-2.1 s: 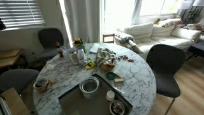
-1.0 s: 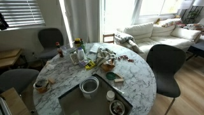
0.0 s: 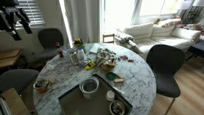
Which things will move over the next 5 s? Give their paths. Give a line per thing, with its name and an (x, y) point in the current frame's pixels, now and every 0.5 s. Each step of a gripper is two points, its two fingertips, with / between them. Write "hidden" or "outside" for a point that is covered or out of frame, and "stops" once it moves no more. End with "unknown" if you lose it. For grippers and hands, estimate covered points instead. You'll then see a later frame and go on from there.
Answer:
gripper: (21, 40)/(31, 34) (39, 54)/(50, 44) (64, 69)/(69, 57) (65, 69)/(69, 57) (78, 84)/(76, 71) (93, 93)/(88, 80) (99, 94)/(94, 81) (96, 96)/(90, 82) (94, 96)/(90, 87) (94, 93)/(92, 88) (96, 92)/(95, 90)

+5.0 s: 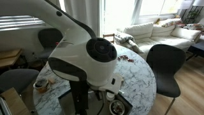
translucent plastic tub: (89, 88) (89, 88) (89, 88) (89, 88) (89, 88) (89, 88) (83, 76) (77, 65) (73, 58) (70, 59) (67, 61)
clear measuring cup with blue markings: (89, 87) (89, 87) hidden hidden hidden hidden hidden hidden (72, 56) (69, 58) (67, 59)
gripper: (96, 92)/(95, 90) (96, 94)/(94, 89) (97, 99)/(92, 86) (95, 96)/(93, 91) (96, 95)/(94, 90) (95, 93)/(95, 92) (95, 80)/(95, 79) (85, 58)/(84, 57) (77, 51)/(77, 51) (76, 52)/(76, 52) (72, 52)/(71, 52)

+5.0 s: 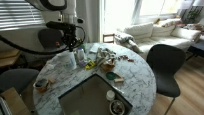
translucent plastic tub: (67, 61) (73, 63) (77, 63) (77, 64) (79, 65) (82, 64) (82, 63) (82, 63) (84, 62) (84, 62) (82, 63)
clear measuring cup with blue markings: (67, 59) (72, 62) (76, 61) (76, 62) (78, 63) (80, 62) (80, 61) (80, 62) (82, 61) (81, 61) (80, 62)
gripper: (72, 52)/(71, 52) (78, 54)/(78, 55) (81, 54)/(81, 54) (80, 55)/(79, 56) (81, 57)/(80, 57) (82, 54)/(82, 55) (81, 54)/(80, 54) (80, 54)/(80, 55) (82, 53)/(81, 54) (81, 54)/(81, 55) (80, 56)/(80, 56)

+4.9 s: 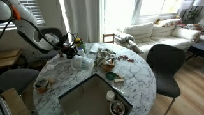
translucent plastic tub: (83, 63) (82, 63) (82, 62) (84, 60) (85, 61) (85, 66) (86, 69) (85, 70) stops
clear measuring cup with blue markings: (80, 62) (79, 62) (80, 61) (80, 59) (81, 60) (83, 65) (84, 67) (83, 69) stops
gripper: (80, 56)/(80, 56) (79, 55)/(79, 56) (80, 55)/(80, 56) (81, 51)/(80, 52) (82, 53)/(82, 53) (82, 59)/(82, 59) (82, 58)/(81, 60) (82, 54)/(78, 61) (82, 49)/(76, 58) (83, 52)/(77, 60) (83, 57)/(76, 63)

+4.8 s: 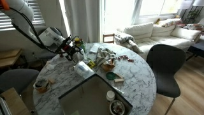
clear measuring cup with blue markings: (83, 69) (82, 69) (82, 68) (81, 67) (80, 63) (79, 61) (78, 58) (78, 58) (78, 56) (75, 56) (72, 56)
gripper: (83, 55)/(77, 62) (83, 61)/(78, 65) (82, 64)/(82, 65) (83, 61)/(82, 61) (84, 58)/(83, 58) (83, 55)/(83, 55) (81, 53)/(80, 53) (80, 53)/(80, 53) (79, 49)/(78, 49) (73, 52)/(73, 52) (73, 51)/(72, 51)

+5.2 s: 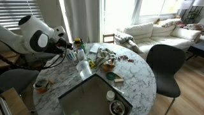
clear measuring cup with blue markings: (70, 55) (75, 52) (79, 49) (80, 58) (82, 64) (85, 70) (89, 75) (93, 77) (96, 79) (97, 81) (97, 84)
gripper: (72, 49)/(72, 49) (71, 45)/(71, 45) (82, 42)/(81, 42) (86, 57)/(85, 56) (85, 56)/(85, 55) (89, 70)/(89, 69) (94, 76)/(94, 75) (97, 79)/(97, 78) (99, 83)/(99, 82) (101, 86)/(101, 85) (101, 88)/(101, 87)

